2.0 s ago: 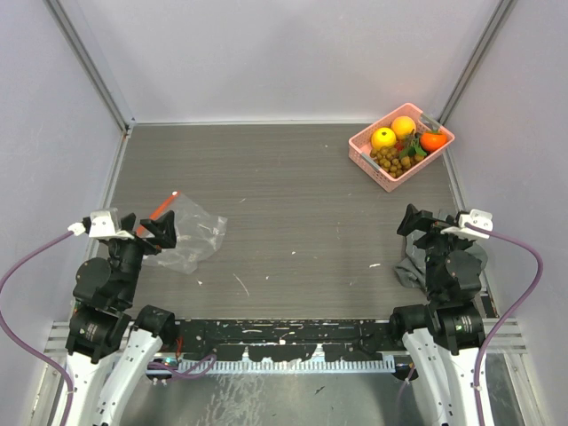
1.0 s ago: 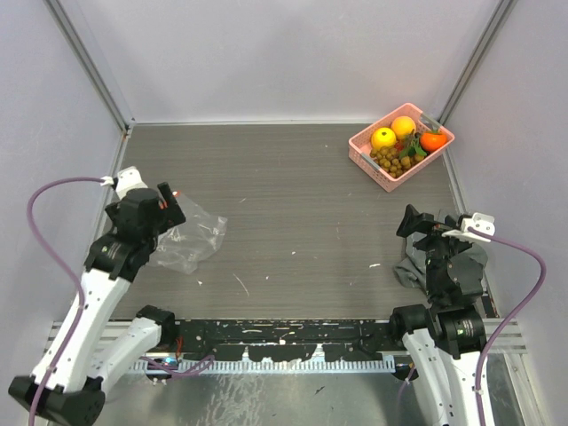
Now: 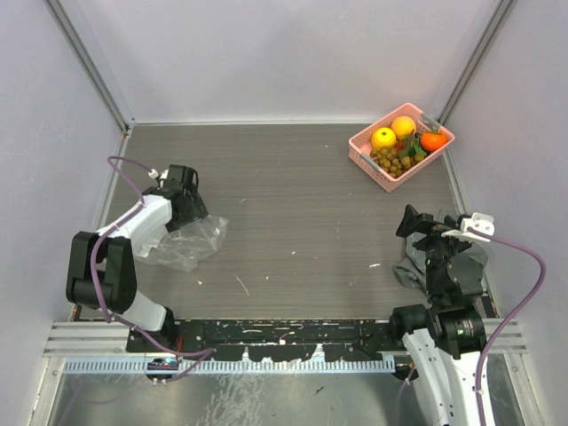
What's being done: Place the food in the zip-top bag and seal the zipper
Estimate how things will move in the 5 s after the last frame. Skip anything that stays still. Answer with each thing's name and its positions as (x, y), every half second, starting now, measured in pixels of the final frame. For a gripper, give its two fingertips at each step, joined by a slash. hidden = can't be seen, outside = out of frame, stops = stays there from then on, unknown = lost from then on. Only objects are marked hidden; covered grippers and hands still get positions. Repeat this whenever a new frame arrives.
clear zip-top bag with orange zipper: (180, 233) (190, 232) (203, 234) (203, 234) (203, 233) (210, 227) (241, 231) (272, 250) (283, 257) stops
robot's left gripper: (179, 226)/(200, 217) (201, 218)/(202, 218) (238, 229)/(239, 229) (200, 220)/(231, 217) (204, 224)/(231, 223) (226, 228)/(227, 228) (247, 236)/(248, 236) (264, 260)/(265, 261) (280, 269)/(281, 269) (282, 271)/(282, 272) (285, 270)/(285, 271)
robot's right gripper: (409, 204)/(445, 214) (397, 202)/(433, 209) (361, 209)/(391, 208) (349, 219)/(376, 215) (347, 225)/(373, 222) (345, 228)/(370, 225) (341, 229)/(365, 226) (333, 233)/(354, 230) (311, 243)/(329, 240) (300, 236)/(312, 234) (293, 231)/(304, 230)

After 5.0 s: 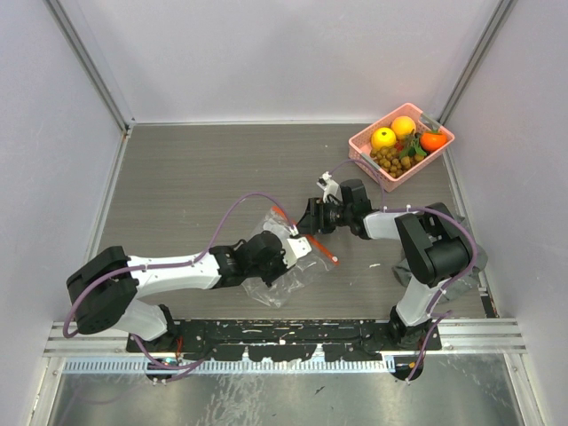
clear zip-top bag with orange zipper: (286, 257) (285, 258) (285, 258) (286, 257) (287, 244) (291, 219) (285, 209) (280, 200) (277, 207) (271, 216) (269, 217)
robot's left gripper: (285, 270)/(285, 271) (284, 272)/(284, 273) (283, 272)/(284, 272) (283, 270)/(283, 271) (277, 258)/(281, 263) (251, 230)/(271, 240) (236, 224)/(261, 220) (237, 215)/(258, 207) (242, 211)/(261, 202) (237, 216)/(254, 205) (240, 214)/(255, 203)
robot's right gripper: (293, 231)/(304, 229) (292, 231)/(303, 229) (292, 235)/(300, 233) (293, 246)/(298, 245) (297, 241)/(297, 241) (297, 217)/(298, 217) (296, 202)/(296, 202) (289, 215)/(289, 215) (284, 222)/(284, 222) (278, 232)/(278, 232) (276, 231)/(276, 231)

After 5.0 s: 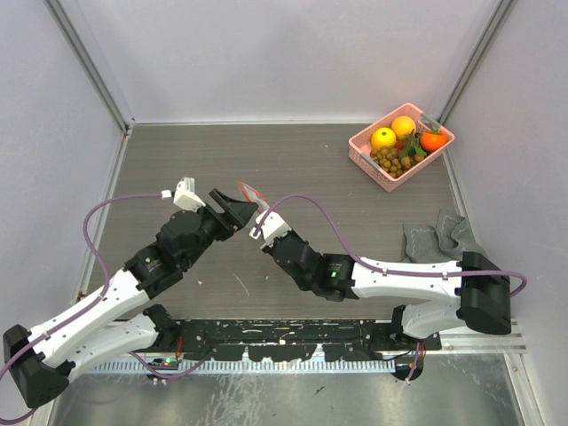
clear zip-top bag with orange zipper: (269, 217) (266, 221) (265, 223) (253, 223) (254, 223) (257, 223) (263, 217) (264, 212) (260, 214) (257, 216) (248, 220)
robot's left gripper: (240, 214)/(255, 203) (246, 218)/(259, 210) (251, 217)/(251, 217) (245, 219)/(245, 218) (248, 220)/(249, 219) (251, 220)/(252, 220) (247, 220)/(257, 218) (244, 223)/(261, 217) (234, 222)/(249, 215) (235, 231)/(245, 227) (246, 239)/(253, 236)
robot's right gripper: (277, 231)/(277, 231) (274, 233)/(274, 233) (268, 237)/(272, 234) (258, 247)/(274, 229) (261, 230)/(282, 212) (277, 228)/(290, 219) (286, 222)/(286, 222) (283, 222)/(283, 222) (279, 222)/(279, 222) (275, 222)/(275, 222) (270, 224)/(270, 224)

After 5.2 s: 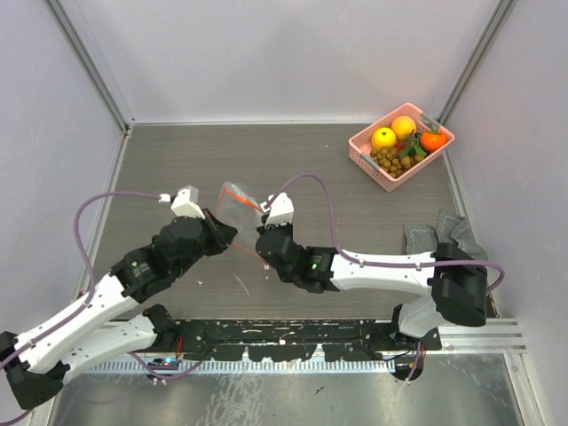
clear zip-top bag with orange zipper: (243, 222) (226, 222) (234, 225) (233, 227) (226, 229) (227, 229) (233, 226) (235, 227) (237, 226) (235, 223) (234, 221)
robot's left gripper: (234, 229)/(235, 228) (215, 213)/(216, 213) (236, 219)/(237, 220) (239, 216)/(240, 217) (239, 223)/(240, 223) (238, 222)/(239, 222) (235, 221)/(244, 224) (237, 223)/(248, 228) (240, 221)/(241, 222) (229, 204)/(230, 204) (229, 209)/(230, 209)
robot's right gripper: (266, 223)/(266, 223) (251, 216)/(251, 216) (264, 229)/(264, 229) (266, 228)/(273, 229) (252, 217)/(267, 217) (256, 217)/(256, 217) (262, 221)/(262, 221) (259, 221)/(259, 221) (260, 227)/(260, 227) (267, 229)/(267, 229) (259, 221)/(266, 223)

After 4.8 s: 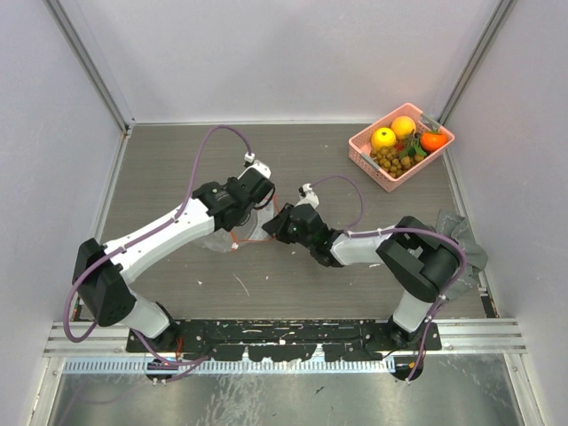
pink plastic basket: (401, 146) (401, 146) (401, 146) (401, 146) (401, 147) (395, 157) (377, 171) (373, 172) stops
deep orange tangerine: (432, 141) (432, 141) (432, 141) (432, 141) (432, 142) (427, 158) (408, 180) (407, 180) stops
yellow apple: (383, 138) (383, 138) (383, 138) (383, 138) (383, 139) (379, 147) (366, 159) (364, 159) (363, 159) (361, 158) (358, 158)
yellow-orange round fruit: (403, 127) (403, 127) (403, 127) (403, 127) (403, 127) (404, 140) (393, 158) (391, 159) (390, 159) stops
brown longan bunch with leaves: (397, 159) (397, 159) (397, 159) (397, 159) (396, 159) (385, 166) (361, 178) (359, 178) stops
dark purple grapes: (419, 140) (419, 140) (419, 140) (419, 140) (419, 141) (413, 158) (392, 178) (391, 179) stops
robot's right gripper: (264, 225)/(267, 227) (259, 222)/(273, 223) (306, 192)/(330, 192) (352, 158)/(380, 162) (359, 169)/(387, 173) (333, 176)/(360, 179) (308, 188)/(334, 190) (343, 162)/(373, 166) (397, 168)/(425, 182) (393, 173)/(420, 186) (391, 173)/(416, 185)

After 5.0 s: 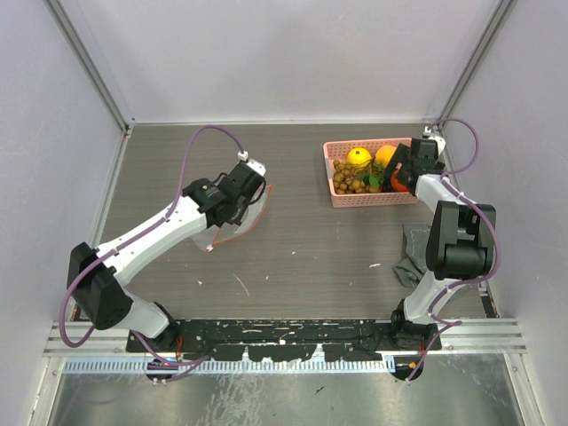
deep orange tangerine: (404, 180) (401, 181) (400, 184) (403, 186) (403, 186) (403, 188) (402, 187) (402, 181) (346, 190) (294, 204) (263, 206)
robot's right gripper: (391, 173)/(416, 185) (389, 172)/(415, 184) (390, 177)/(413, 188) (395, 172)/(412, 180) (391, 181)/(414, 191) (387, 187)/(409, 195) (392, 183)/(410, 190) (390, 171)/(408, 180) (341, 179)/(358, 185) (282, 198)/(295, 200) (249, 201)/(263, 203)

